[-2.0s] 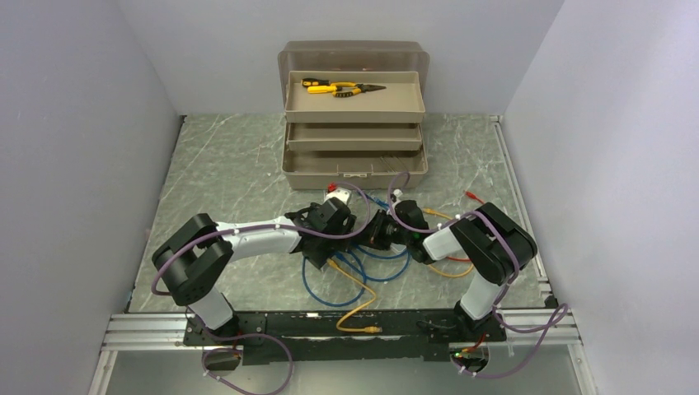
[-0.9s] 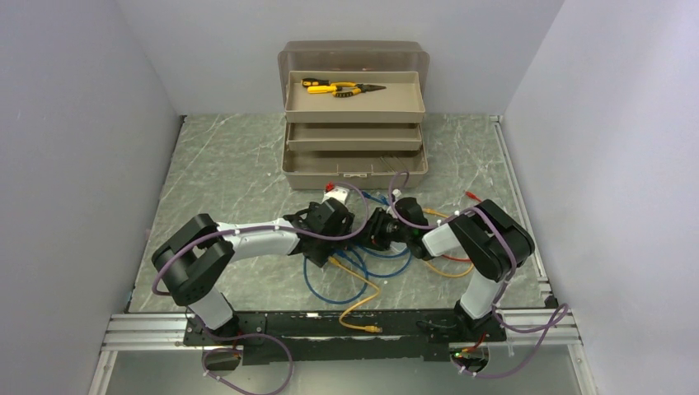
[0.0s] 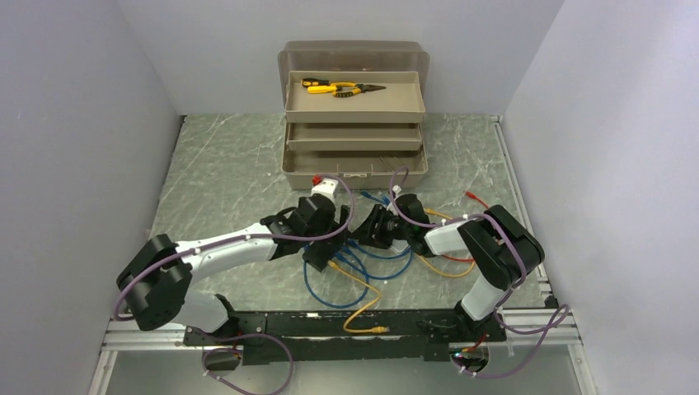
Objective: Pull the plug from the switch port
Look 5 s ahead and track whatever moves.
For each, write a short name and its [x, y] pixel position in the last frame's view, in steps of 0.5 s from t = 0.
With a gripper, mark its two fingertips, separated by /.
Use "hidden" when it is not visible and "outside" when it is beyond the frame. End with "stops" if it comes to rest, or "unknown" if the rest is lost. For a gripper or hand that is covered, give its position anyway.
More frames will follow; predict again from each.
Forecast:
robot's left gripper: [320, 226]/[346, 232] [313, 235]/[333, 238] [320, 232]/[335, 234] [323, 230]/[338, 232] [324, 229]/[338, 231] [317, 230]/[341, 235] [322, 232]/[345, 239] [320, 233]/[343, 241] [313, 232]/[336, 237] [317, 230]/[340, 233] [320, 230]/[341, 233]

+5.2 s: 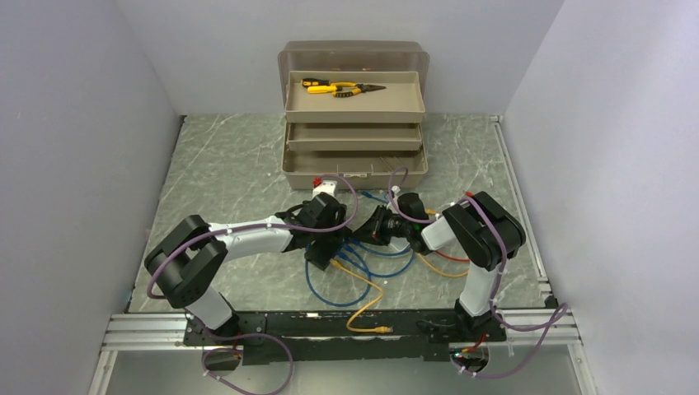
robot's left gripper: [321, 230]/[343, 233] [320, 230]/[342, 233] [313, 234]/[336, 237] [309, 234]/[331, 236] [312, 232]/[334, 234] [315, 231]/[336, 232] [317, 231]/[337, 232] [317, 232]/[339, 233] [314, 234]/[337, 236] [307, 238]/[331, 241] [296, 227]/[325, 228]
robot's right gripper: [351, 236]/[352, 237] [350, 234]/[352, 236] [349, 234]/[355, 238] [347, 239]/[351, 241] [345, 237]/[349, 241] [347, 237]/[349, 240] [346, 236]/[348, 238] [346, 236]/[348, 237] [345, 237]/[346, 238] [345, 236]/[348, 238] [349, 225]/[366, 231]

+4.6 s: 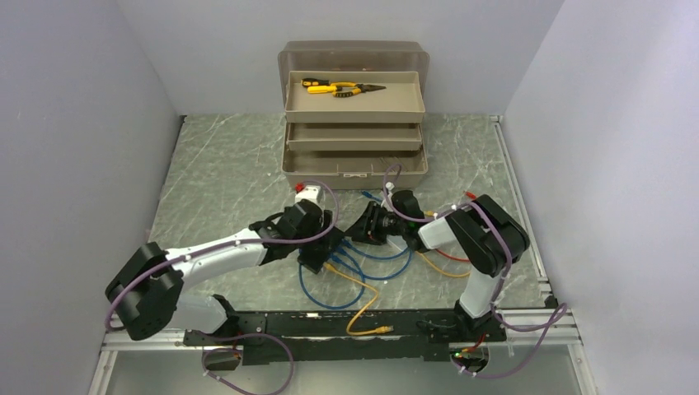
robot's left gripper: [306, 235]/[330, 238] [293, 227]/[323, 227] [293, 240]/[314, 239] [302, 244]/[318, 243] [308, 241]/[320, 240] [313, 238]/[320, 237] [315, 235]/[321, 235] [316, 234]/[322, 233] stops
robot's right gripper: [345, 233]/[352, 238] [351, 221]/[369, 226] [345, 229]/[358, 229] [346, 233]/[355, 234] [344, 238]/[349, 239] stops

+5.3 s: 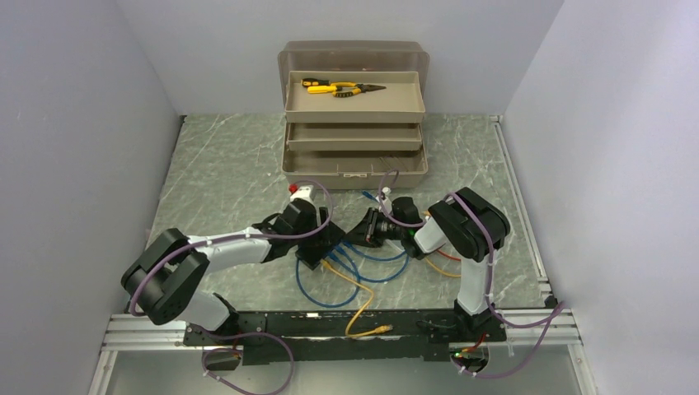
short blue ethernet cable: [383, 232] [383, 233] [383, 234] [383, 234] [383, 234] [383, 235] [384, 236] [387, 230] [394, 222] [401, 231] [402, 238]
robot's left gripper: [310, 236]/[332, 236] [312, 238]/[336, 241] [313, 239]/[337, 243] [314, 238]/[338, 246] [313, 238]/[338, 246] [315, 239]/[339, 247] [314, 239]/[339, 246] [313, 238]/[338, 244] [311, 221]/[340, 225] [312, 215]/[337, 221] [307, 226]/[331, 231]
robot's right gripper: [343, 239]/[344, 240] [342, 241]/[343, 242] [341, 242]/[343, 243] [342, 242]/[343, 243] [342, 243]/[344, 244] [344, 244]/[346, 245] [348, 247]/[349, 248] [353, 251]/[354, 252] [357, 212]/[359, 212] [357, 211]/[366, 211] [360, 242]/[377, 236]

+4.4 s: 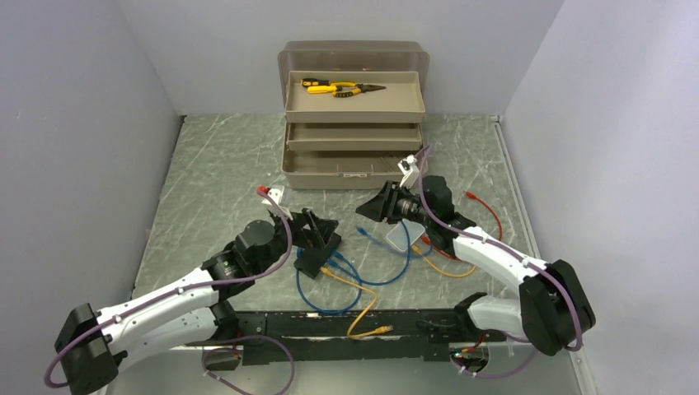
short blue ethernet cable: [401, 230] [402, 237] [403, 241] [418, 261] [394, 210] [368, 199] [363, 195] [351, 192] [238, 145] [196, 189] [193, 218]
robot's left gripper: [312, 215]/[337, 221] [308, 225]/[332, 230] [306, 235]/[330, 240] [302, 234]/[324, 238] [300, 207]/[322, 218] [333, 195]/[352, 213] [350, 208]/[359, 217] [348, 211]/[348, 211] [249, 167]/[249, 167] [210, 184]/[210, 184] [202, 216]/[202, 216]
robot's right gripper: [357, 209]/[365, 209] [359, 234]/[376, 229] [373, 268]/[390, 259] [382, 265]/[382, 264] [374, 195]/[375, 195] [350, 181]/[351, 181] [346, 177]/[347, 177] [343, 186]/[357, 182] [383, 203]/[401, 192] [375, 218]/[395, 208] [374, 223]/[394, 215]

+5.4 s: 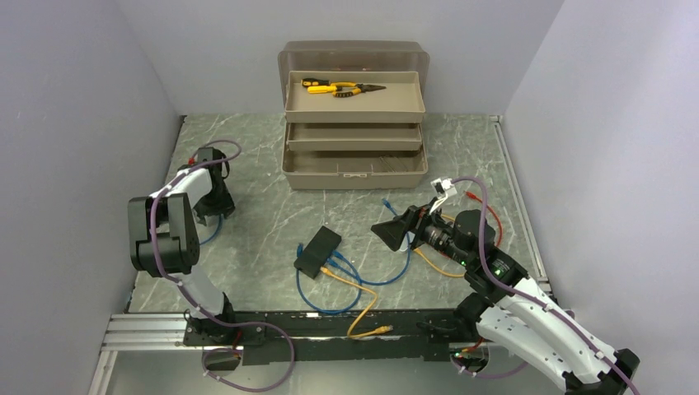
robot's left gripper: [205, 224]/[224, 217] [195, 198]/[224, 182] [270, 217]/[295, 209] [293, 237]/[313, 230] [298, 247]/[318, 242] [300, 253]/[319, 248] [297, 247]/[318, 242] [302, 230]/[315, 228] [311, 238]/[315, 237] [318, 240]/[319, 240] [319, 243]/[319, 243]
robot's right gripper: [373, 225]/[394, 218] [375, 226]/[396, 219] [368, 226]/[392, 222] [358, 237]/[376, 235] [358, 242]/[367, 241] [357, 252]/[360, 252] [354, 256]/[360, 255] [347, 241]/[356, 242] [340, 248]/[346, 250] stops

